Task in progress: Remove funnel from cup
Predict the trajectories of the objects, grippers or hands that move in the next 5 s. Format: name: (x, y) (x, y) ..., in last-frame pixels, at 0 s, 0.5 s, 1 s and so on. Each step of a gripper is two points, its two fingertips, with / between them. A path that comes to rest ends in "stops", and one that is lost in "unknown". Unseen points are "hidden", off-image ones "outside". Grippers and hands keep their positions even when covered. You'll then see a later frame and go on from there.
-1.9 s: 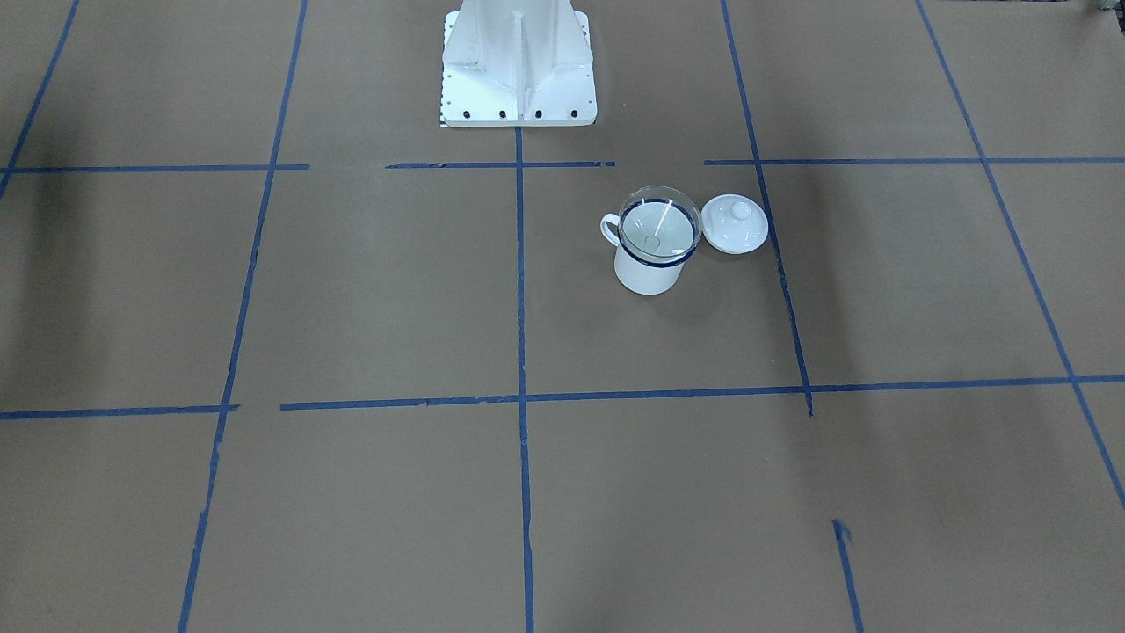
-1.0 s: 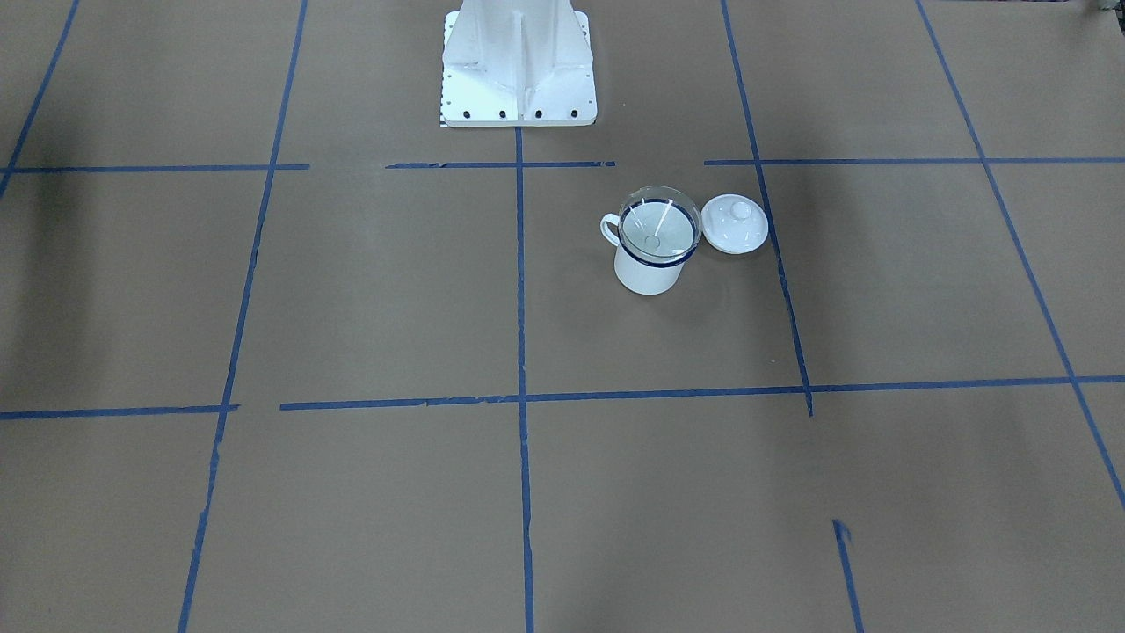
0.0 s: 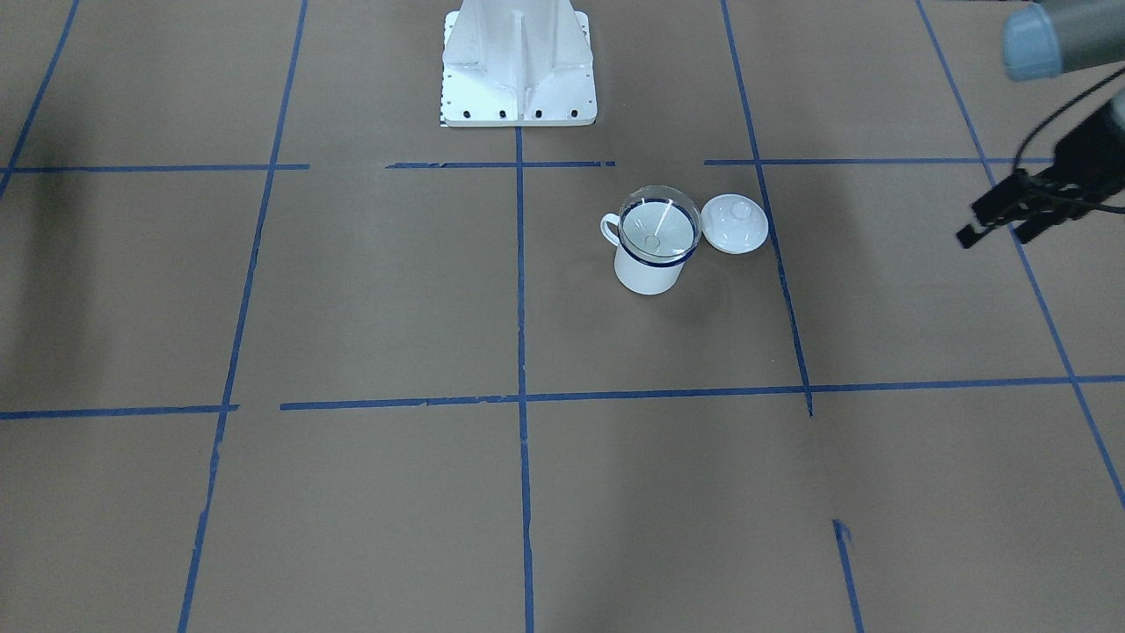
clear plastic funnel: (659, 229) (659, 229) (659, 229) (659, 229) (667, 225) (679, 219) (690, 213) (702, 292) (714, 416) (709, 458) (700, 461)
robot's left gripper: (910, 235)/(857, 245) (719, 211)/(665, 236) (662, 222)/(613, 248) (657, 239)/(612, 260) (640, 243)/(610, 256) (622, 235)/(620, 236) (644, 201)/(642, 202) (666, 338)/(664, 339) (697, 448)/(696, 450) (708, 476)/(707, 478) (705, 462)/(698, 477)

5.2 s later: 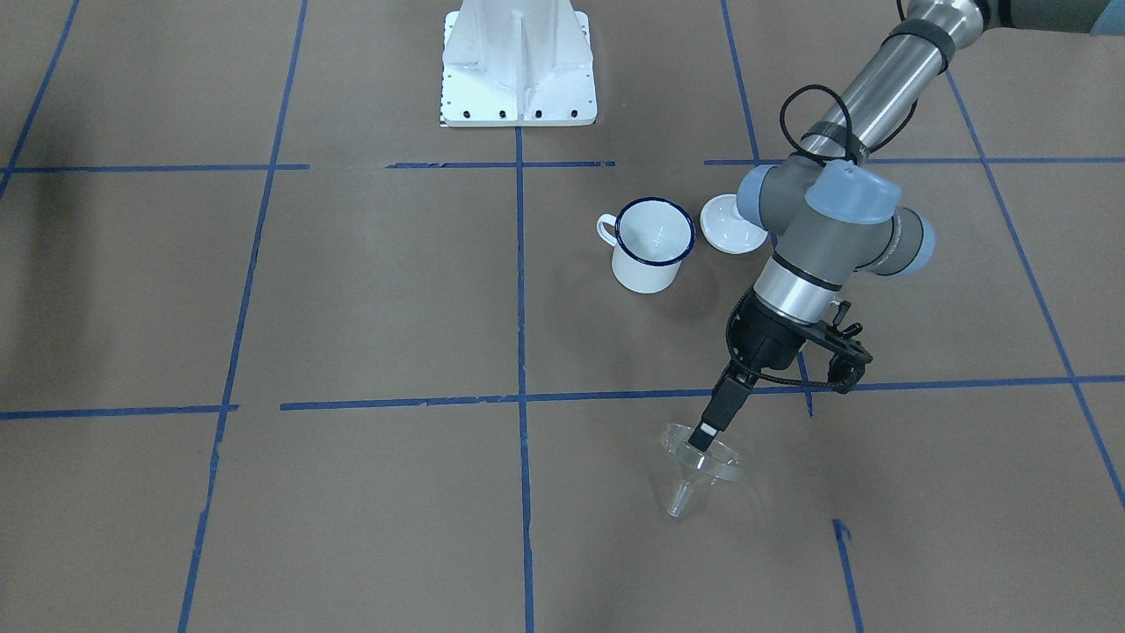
white round lid: (735, 223) (735, 223) (735, 223) (735, 223) (736, 213) (737, 201) (712, 173) (689, 192) (666, 216) (654, 229) (654, 229)
robot's left gripper: (711, 424)/(696, 450) (774, 304)/(737, 333) (778, 224)/(739, 249) (760, 208)/(726, 231) (748, 214)/(730, 227) (753, 188)/(738, 198) (730, 156)/(713, 167) (685, 180)/(666, 192) (671, 213)/(652, 224) (669, 216)/(650, 227) (683, 211)/(646, 232)

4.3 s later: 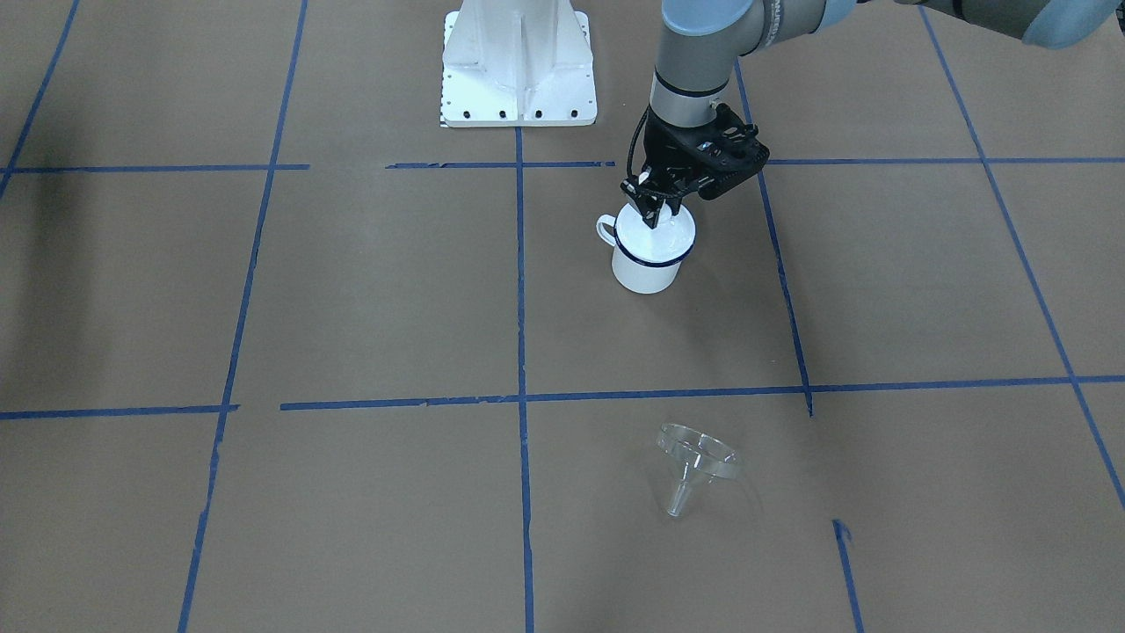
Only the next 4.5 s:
robot's left gripper: (669, 216)/(650, 227) (672, 217)/(652, 229) (714, 211)/(659, 235) (900, 241)/(829, 248) outside/(1103, 242) outside stops

